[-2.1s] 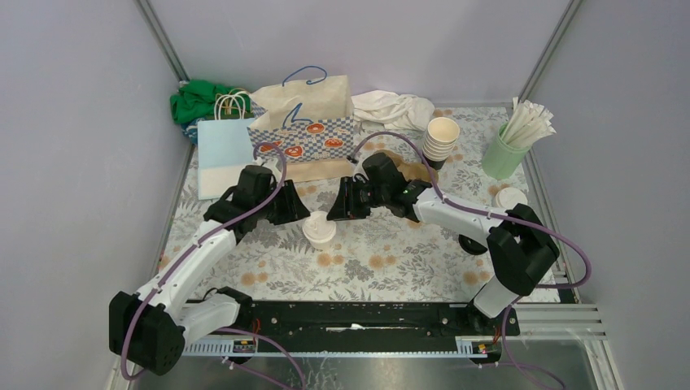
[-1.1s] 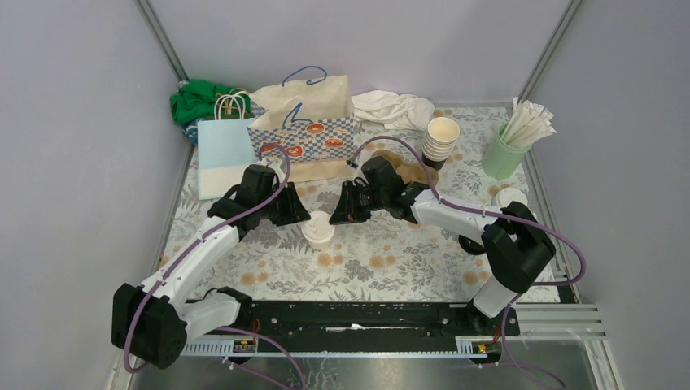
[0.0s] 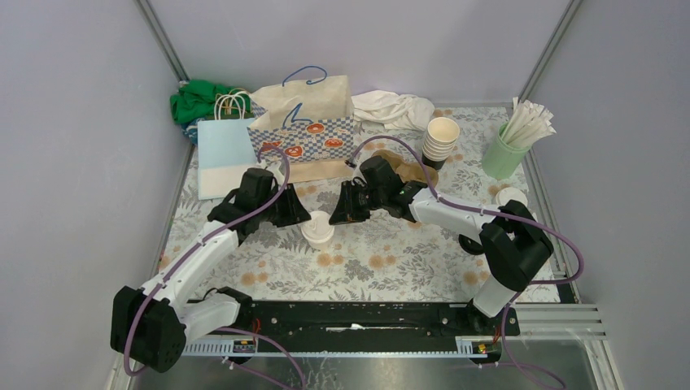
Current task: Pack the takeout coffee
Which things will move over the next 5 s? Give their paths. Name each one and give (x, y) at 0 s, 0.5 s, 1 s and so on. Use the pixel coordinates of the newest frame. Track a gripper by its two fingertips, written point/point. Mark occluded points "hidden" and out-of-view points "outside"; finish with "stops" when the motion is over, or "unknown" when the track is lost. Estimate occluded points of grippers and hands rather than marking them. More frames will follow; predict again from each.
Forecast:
robot's right gripper: (330, 222)/(332, 222) (331, 220)/(335, 220) (333, 217)/(341, 217) (329, 241)/(339, 242) (331, 236)/(336, 237) (334, 232)/(337, 232) (335, 233)/(337, 233) (335, 235)/(337, 235) stops

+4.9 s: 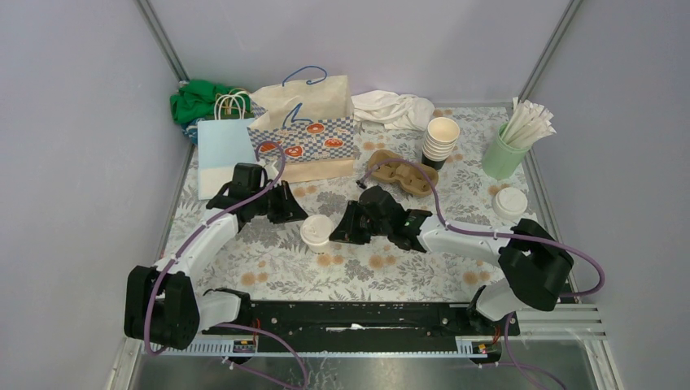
robot's left gripper: (307, 218)/(308, 217) (305, 217)/(306, 217) (300, 222)/(303, 221) (289, 220)/(296, 217) (298, 217)/(304, 215) (303, 223)/(306, 222) (307, 227)/(309, 225) (302, 223)/(306, 221) stops
robot's right gripper: (331, 237)/(333, 238) (338, 228)/(340, 229) (336, 219)/(341, 220) (331, 221)/(348, 221) (332, 224)/(341, 224) (333, 226)/(337, 226) (331, 218)/(334, 218) (327, 212)/(333, 211) (345, 218)/(350, 218) (343, 226)/(347, 227) (340, 227)/(344, 227)

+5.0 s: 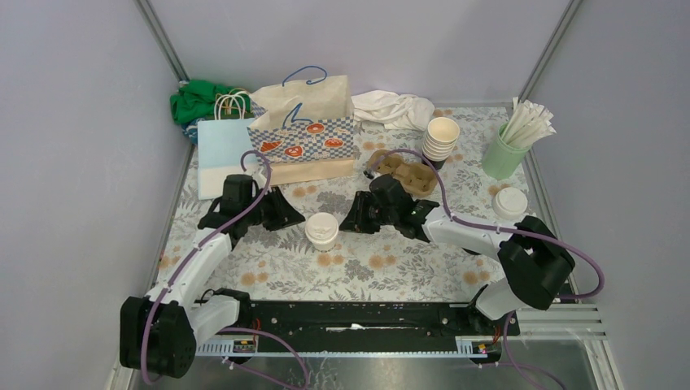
white lidded coffee cup: (321, 232) (321, 232) (321, 231) (321, 230) (321, 229) (321, 229) (321, 229) (321, 225) (325, 220) (334, 218) (334, 218)
robot's left gripper: (301, 219)/(304, 218) (302, 223)/(304, 222) (304, 223)/(305, 222) (307, 218)/(307, 218) (305, 217)/(306, 216) (295, 209)/(301, 207) (293, 224)/(310, 217) (300, 228)/(310, 223) (310, 225)/(318, 220) (322, 227)/(333, 222) (310, 214)/(319, 209)
robot's right gripper: (340, 227)/(344, 227) (338, 224)/(341, 225) (337, 224)/(340, 225) (337, 225)/(338, 226) (338, 224)/(339, 224) (339, 219)/(344, 219) (328, 230)/(347, 230) (328, 224)/(340, 225) (335, 213)/(344, 214) (339, 203)/(347, 204) (343, 196)/(357, 198)

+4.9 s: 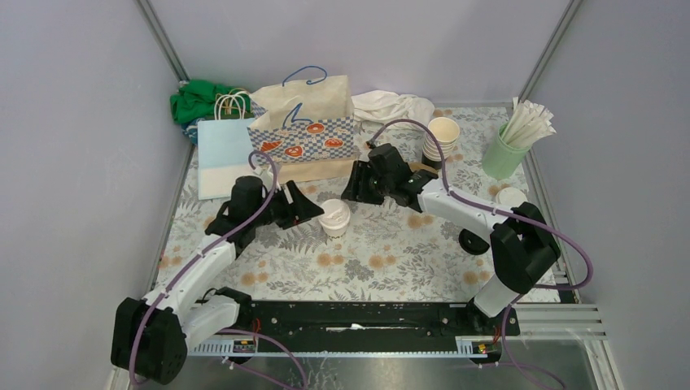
robot's left gripper: (311, 216)/(323, 210) (304, 205)/(309, 202) (309, 206)/(312, 203) (314, 208)/(317, 206) (312, 207)/(316, 204) (311, 209)/(314, 206) (312, 211)/(315, 209) (313, 209)/(314, 208) (314, 207)/(315, 207) (305, 197)/(311, 194) (266, 189)/(289, 179)
robot's right gripper: (342, 196)/(356, 198) (356, 205)/(361, 206) (351, 211)/(356, 212) (350, 213)/(354, 214) (350, 212)/(354, 213) (350, 212)/(354, 213) (348, 211)/(352, 212) (346, 212)/(349, 213) (346, 212)/(350, 213) (343, 198)/(363, 199) (318, 207)/(347, 196)

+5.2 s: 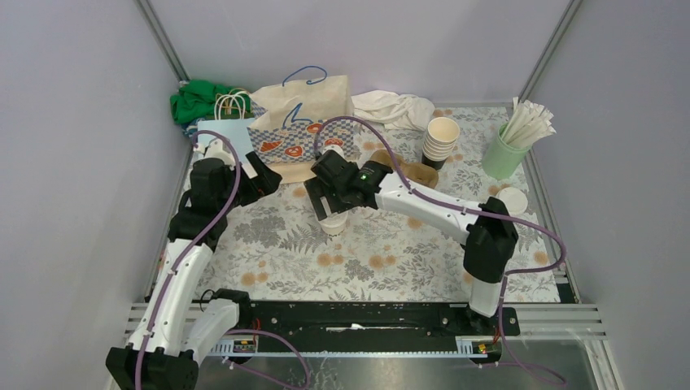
white lidded coffee cup: (332, 217) (332, 217) (332, 217) (332, 217) (332, 217) (331, 217) (330, 217) (330, 217) (336, 213) (345, 212) (354, 218)
robot's left gripper: (253, 187)/(279, 176) (244, 187)/(272, 174) (242, 183)/(269, 170) (241, 183)/(269, 170) (241, 182)/(269, 170) (240, 182)/(268, 170) (241, 182)/(269, 170) (244, 182)/(271, 171) (245, 182)/(273, 171) (261, 187)/(287, 178) (290, 200)/(312, 195)
robot's right gripper: (321, 212)/(350, 200) (316, 211)/(344, 197) (316, 214)/(344, 200) (317, 216)/(344, 203) (318, 216)/(345, 202) (317, 217)/(344, 202) (313, 219)/(340, 204) (314, 218)/(341, 204) (319, 211)/(346, 197) (328, 209)/(356, 198) (341, 217)/(368, 207)

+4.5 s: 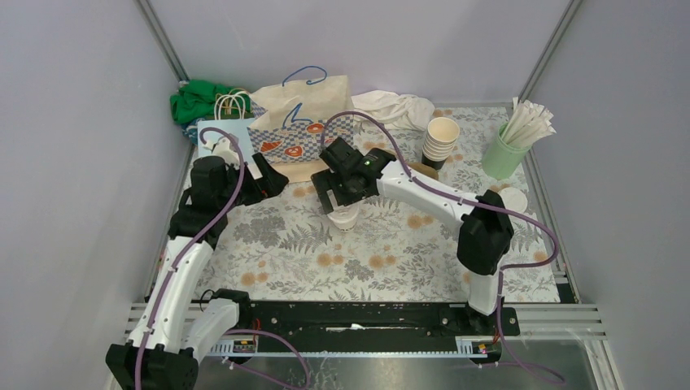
white lidded coffee cup: (344, 211) (354, 217) (362, 224) (363, 229) (367, 239) (372, 250) (372, 247) (378, 238) (386, 227) (391, 222) (394, 218)
robot's left gripper: (261, 187)/(287, 178) (289, 200)/(311, 195) (314, 202)/(328, 195) (336, 219)/(350, 211) (338, 226)/(353, 220) (334, 226)/(353, 222) (334, 224)/(349, 224) (343, 222)/(357, 224) (353, 219)/(366, 221) (364, 206)/(379, 209) (385, 197)/(398, 202)
robot's right gripper: (328, 209)/(356, 198) (341, 217)/(368, 207) (348, 222)/(375, 212) (349, 230)/(376, 219) (349, 229)/(375, 219) (351, 228)/(377, 217) (383, 236)/(409, 234) (388, 241)/(406, 247) (390, 240)/(402, 245) (398, 234)/(411, 240) (401, 228)/(412, 233)

